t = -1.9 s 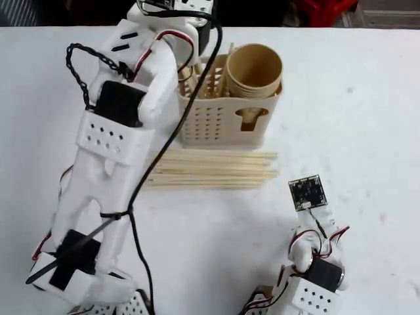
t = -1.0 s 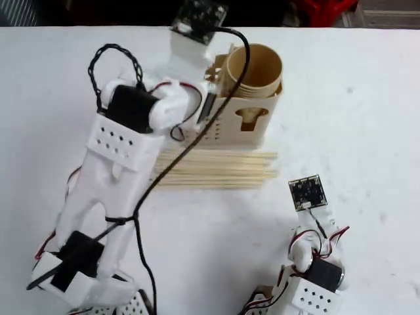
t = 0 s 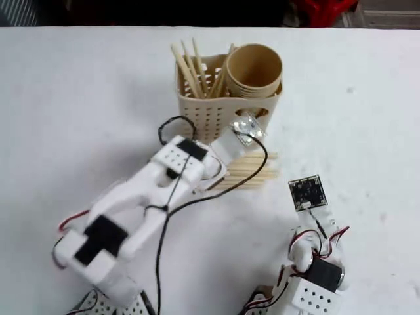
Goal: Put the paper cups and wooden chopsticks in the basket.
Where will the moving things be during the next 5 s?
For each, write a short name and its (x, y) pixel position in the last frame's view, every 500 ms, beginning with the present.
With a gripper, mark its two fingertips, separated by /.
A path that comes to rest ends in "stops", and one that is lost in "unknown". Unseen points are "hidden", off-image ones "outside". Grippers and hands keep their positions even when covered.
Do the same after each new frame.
wooden chopstick: (215, 174) (216, 173) (216, 173) (216, 173) (216, 173) (216, 173) (216, 173) (216, 175) (216, 178) (216, 182) (217, 183)
wooden chopstick: (206, 182) (206, 182) (206, 182) (206, 182) (206, 182) (206, 182) (206, 182) (206, 184) (206, 188) (206, 191) (205, 192)
wooden chopstick: (202, 187) (202, 187) (202, 187) (202, 187) (202, 187) (202, 187) (202, 187) (202, 189) (203, 192) (203, 196) (203, 197)
pile of wooden chopsticks: (211, 169) (211, 169) (211, 169) (211, 169) (211, 169) (211, 169) (211, 169) (211, 170) (210, 174) (210, 177) (209, 178)
left gripper: (203, 161)/(214, 171) (191, 153)/(201, 162) (178, 145)/(189, 153) (158, 147)/(169, 152) (149, 146)/(159, 149) (146, 146)/(156, 147) (144, 146)/(154, 146) (144, 153)/(153, 153) (143, 164)/(153, 166) (143, 175)/(153, 178) (165, 178)/(175, 185)

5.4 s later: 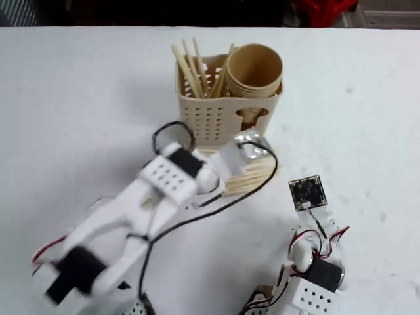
wooden chopstick: (217, 183) (217, 183) (215, 183) (214, 182) (213, 181) (211, 178) (211, 154) (210, 90) (209, 35) (202, 43) (194, 81)
left gripper: (194, 176)/(204, 188) (205, 176)/(212, 188) (208, 175)/(214, 187) (211, 175)/(216, 187) (213, 177)/(217, 185) (211, 176)/(214, 181) (212, 151)/(217, 156) (215, 79)/(222, 83) (211, 12)/(220, 15) (206, 2)/(217, 5) (202, 103)/(212, 110)

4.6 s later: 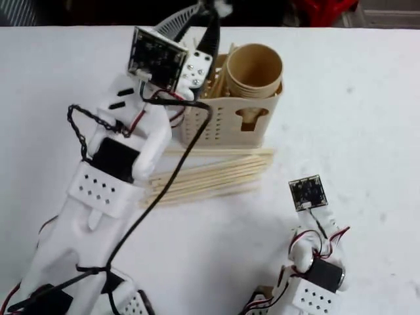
wooden chopstick: (199, 47) (192, 89) stops
left gripper: (204, 3)/(216, 5) (201, 128)/(211, 136) (207, 161)/(215, 171) (209, 176)/(217, 186) (211, 177)/(217, 188) (211, 180)/(215, 189) (211, 180)/(214, 187) (208, 174)/(212, 183) (206, 171)/(212, 182) (207, 175)/(212, 187) (209, 184)/(212, 196)

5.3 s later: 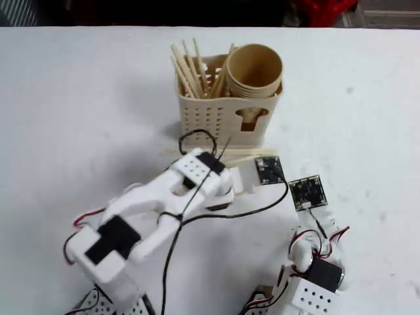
wooden chopstick: (203, 191) (203, 191) (203, 190) (203, 187) (204, 185) (202, 159) (195, 96) (189, 38) (196, 30) (207, 59) hidden
wooden chopstick: (203, 197) (203, 197) (202, 197) (201, 202) (200, 210) stops
left gripper: (210, 188)/(213, 199) (212, 187)/(214, 193) (210, 184)/(212, 189) (208, 180)/(210, 186) (207, 180)/(209, 186) (206, 153)/(209, 158) (200, 84)/(207, 88) (190, 16)/(200, 19) (194, 0)/(205, 1) (192, 0)/(209, 2) (203, 81)/(218, 89)

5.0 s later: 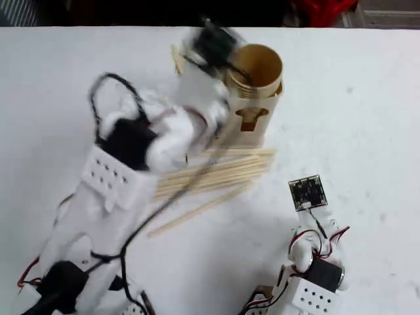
wooden chopstick: (200, 210) (200, 210) (200, 210) (201, 208) (203, 203) (203, 195) (202, 177) (197, 125) (191, 74) (187, 36) (188, 53)
left gripper: (203, 81)/(218, 89) (213, 175)/(218, 187) (214, 184)/(219, 196) (214, 192)/(218, 203) (215, 193)/(218, 201) (215, 189)/(217, 194) (209, 170)/(212, 175) (196, 109)/(201, 113) (182, 48)/(190, 51) (172, 1)/(183, 2) (176, 3)/(188, 4)

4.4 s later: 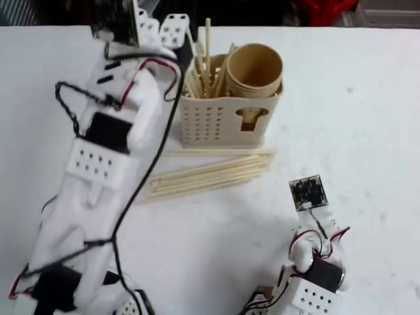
wooden chopstick: (187, 33) (188, 50) (189, 67) (190, 81) (190, 85) stops
left gripper: (171, 0)/(182, 1) (175, 3)/(187, 3) (178, 5)/(193, 5) (201, 99)/(211, 107) (212, 176)/(216, 188) (211, 184)/(213, 195) (212, 183)/(214, 192) (208, 176)/(212, 186) (207, 172)/(211, 182) (209, 173)/(212, 180) (209, 169)/(212, 175)

